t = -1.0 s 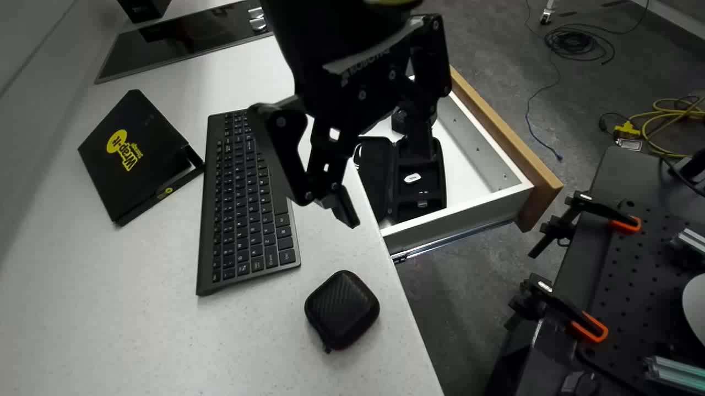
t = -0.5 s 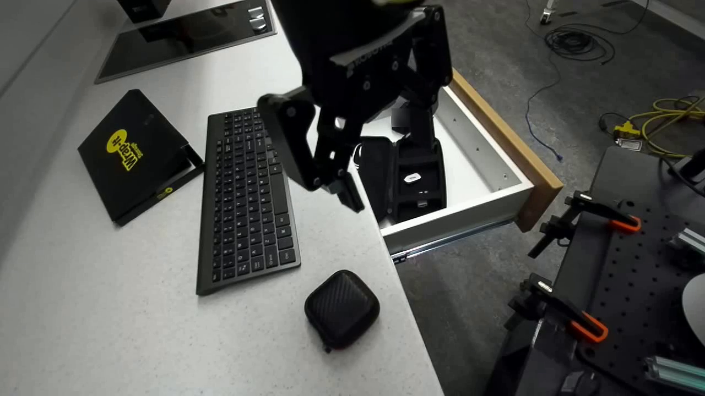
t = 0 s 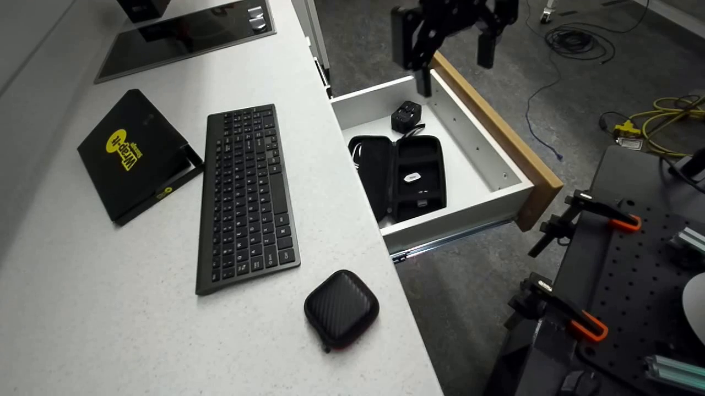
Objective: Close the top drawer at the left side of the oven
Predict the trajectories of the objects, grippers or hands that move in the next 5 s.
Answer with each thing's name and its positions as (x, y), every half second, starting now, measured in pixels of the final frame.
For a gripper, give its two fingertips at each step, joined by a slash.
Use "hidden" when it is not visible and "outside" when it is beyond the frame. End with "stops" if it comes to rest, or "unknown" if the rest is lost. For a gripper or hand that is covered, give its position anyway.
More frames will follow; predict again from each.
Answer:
white drawer with wooden front: (438, 157) (438, 157) (438, 157) (438, 157) (438, 157) (433, 159) (403, 165) (368, 174) (357, 177) (352, 178) (325, 184)
open black zip case: (397, 179) (397, 179) (397, 179) (397, 179) (397, 179) (391, 181) (362, 189) (325, 199) hidden hidden hidden
black power adapter: (407, 117) (407, 117) (407, 117) (407, 117) (407, 117) (402, 118) (377, 126) (347, 134) (337, 137) (333, 138) hidden
robot gripper: (425, 96)/(485, 67) (497, 69)/(556, 51) (503, 71)/(560, 54) (497, 72)/(549, 57) (500, 90)/(549, 80) (475, 105)/(519, 103) (444, 114)/(487, 115) (421, 129)/(460, 120) (413, 135)/(451, 124) (401, 140)/(440, 131) (376, 150)/(413, 139)

